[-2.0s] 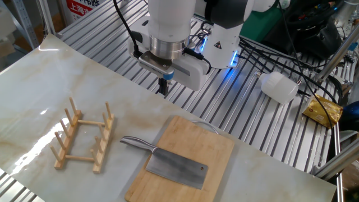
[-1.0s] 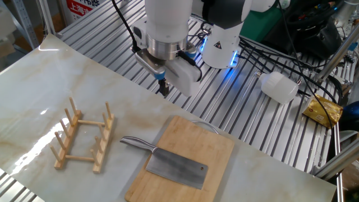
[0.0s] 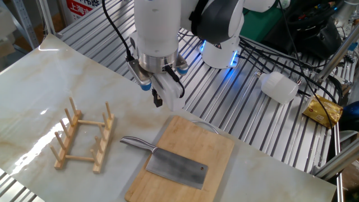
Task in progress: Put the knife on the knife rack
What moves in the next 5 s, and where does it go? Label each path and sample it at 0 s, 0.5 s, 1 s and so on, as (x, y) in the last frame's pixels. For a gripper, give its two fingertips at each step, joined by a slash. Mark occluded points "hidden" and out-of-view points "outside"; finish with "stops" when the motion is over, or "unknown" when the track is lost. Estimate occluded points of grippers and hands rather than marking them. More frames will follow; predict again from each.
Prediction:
gripper: (157, 105)/(157, 105) (156, 107)/(156, 107) (156, 107)/(156, 107) (156, 107)/(156, 107) (155, 107)/(155, 107) (154, 108)/(154, 108) (152, 111)/(152, 111) (150, 116)/(150, 116) (150, 116)/(150, 116) (150, 116)/(150, 116) (149, 111)/(145, 135)

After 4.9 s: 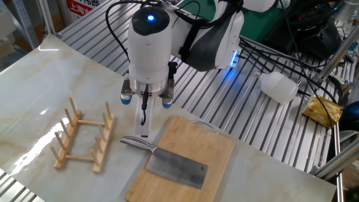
gripper: (150, 115)/(149, 119) (149, 115)/(144, 138) (149, 125)/(142, 147) (147, 132)/(138, 152) (148, 135)/(138, 155) (149, 137)/(138, 156) stops

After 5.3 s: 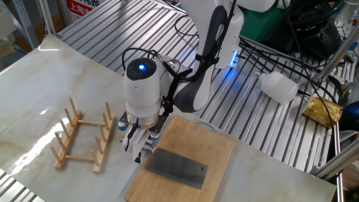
steel cleaver knife: (169, 163) (169, 163) (169, 163) (168, 164) (167, 165) (167, 164) (166, 160) (166, 157) (163, 153) (161, 148) (159, 146)
gripper: (150, 141)/(139, 161) (151, 142)/(140, 162) (151, 143)/(141, 163) (151, 143)/(141, 163) (151, 143)/(141, 163) (147, 150)/(144, 155) (146, 144)/(144, 150) (145, 142)/(143, 148) (143, 136)/(141, 142) (141, 133)/(140, 140) (140, 131)/(138, 138)

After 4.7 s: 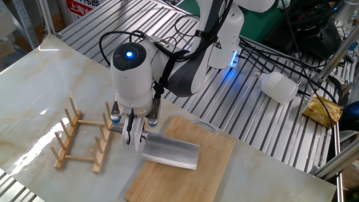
steel cleaver knife: (160, 148) (157, 145) (154, 143) (151, 141) (148, 140) (145, 139) (140, 137) (136, 135) (135, 135) (134, 138) (132, 141)
gripper: (141, 133)/(139, 139) (139, 130)/(138, 137) (137, 129)/(136, 135) (134, 126)/(133, 133) (130, 126)/(129, 133) (127, 124)/(126, 132) (122, 122)/(122, 129) (116, 120)/(115, 128) stops

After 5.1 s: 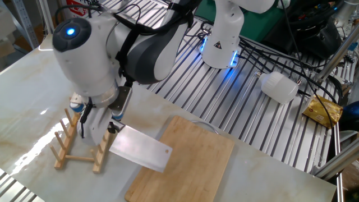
steel cleaver knife: (132, 142) (130, 143) (129, 140) (123, 131) (110, 117) (100, 113) (90, 112) (83, 113) stops
gripper: (116, 123)/(114, 130) (116, 124)/(113, 131) (115, 119)/(112, 126) (108, 111)/(105, 118) (92, 97)/(90, 104) (80, 94)/(78, 101) (71, 94)/(69, 102) (64, 95)/(62, 102) stops

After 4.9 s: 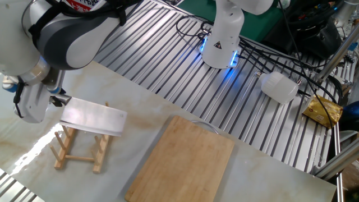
steel cleaver knife: (81, 113) (78, 114) (78, 114) (79, 114) (78, 113) (76, 112) (76, 112) (76, 111) (76, 111) (76, 111) (86, 119)
wooden peg rack: (84, 137) (84, 137) (84, 137) (84, 137) (82, 135) (81, 133) (80, 132) stops
gripper: (62, 96)/(60, 104) (58, 97)/(56, 105) (57, 97)/(55, 105) (57, 98)/(55, 106) (55, 97)/(53, 105) stops

